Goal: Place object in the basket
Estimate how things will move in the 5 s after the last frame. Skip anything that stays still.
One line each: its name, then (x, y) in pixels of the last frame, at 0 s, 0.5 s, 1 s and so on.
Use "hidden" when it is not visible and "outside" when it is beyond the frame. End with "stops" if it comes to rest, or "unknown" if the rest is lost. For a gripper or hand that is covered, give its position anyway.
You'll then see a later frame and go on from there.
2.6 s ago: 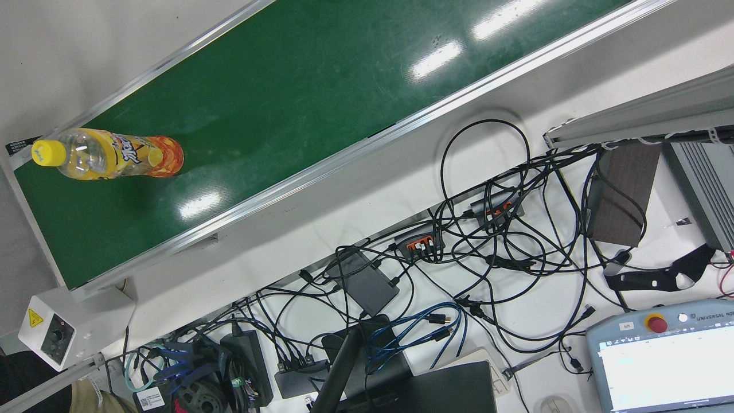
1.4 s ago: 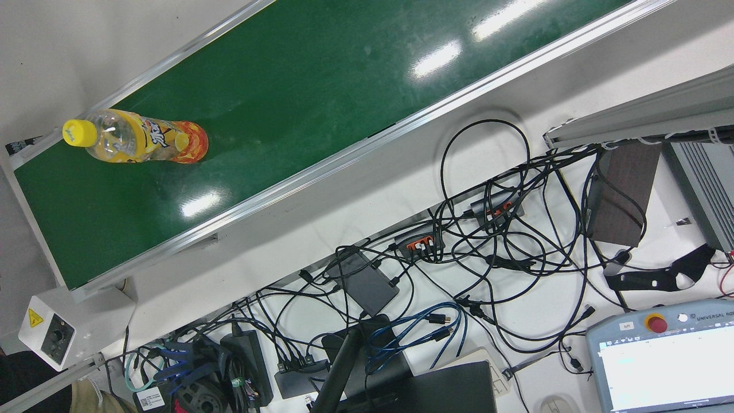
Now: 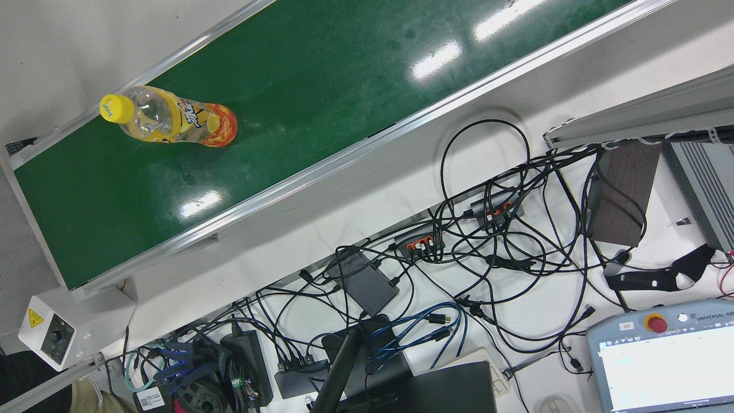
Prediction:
plastic bottle with yellow cap: (170, 117) (181, 109) (193, 102) (206, 94) (219, 87) (231, 79) (244, 71) (259, 63) (274, 55) (288, 47) (303, 38)

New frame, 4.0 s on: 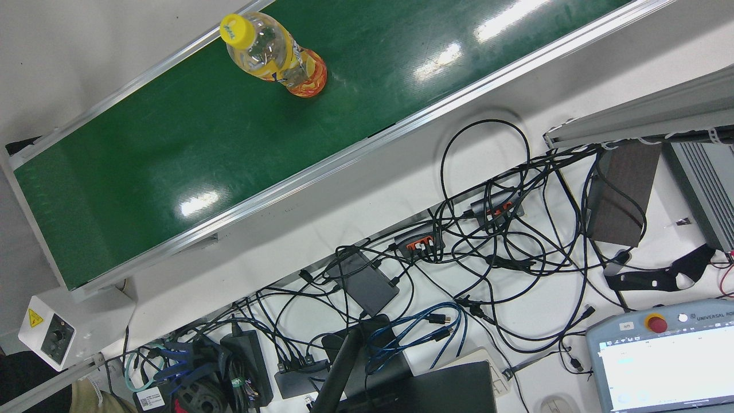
plastic bottle with yellow cap: (273, 55) (288, 47) (303, 39) (318, 30) (333, 21) (348, 13) (364, 5) (382, 4) (399, 4) (416, 3) (433, 3)

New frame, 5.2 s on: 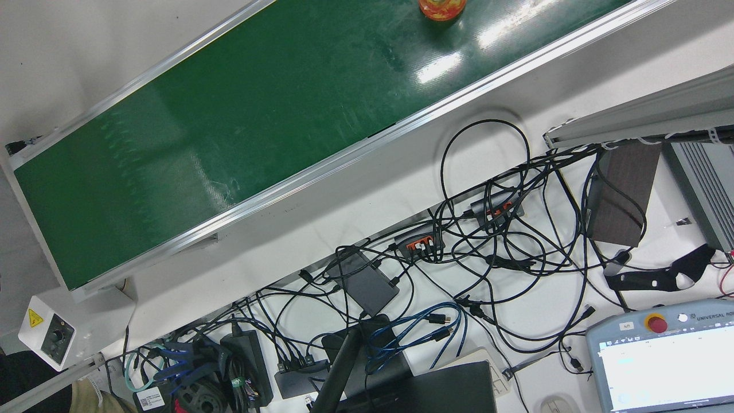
plastic bottle with yellow cap: (440, 2) (455, 1) (469, 0) hidden hidden hidden hidden hidden hidden hidden hidden

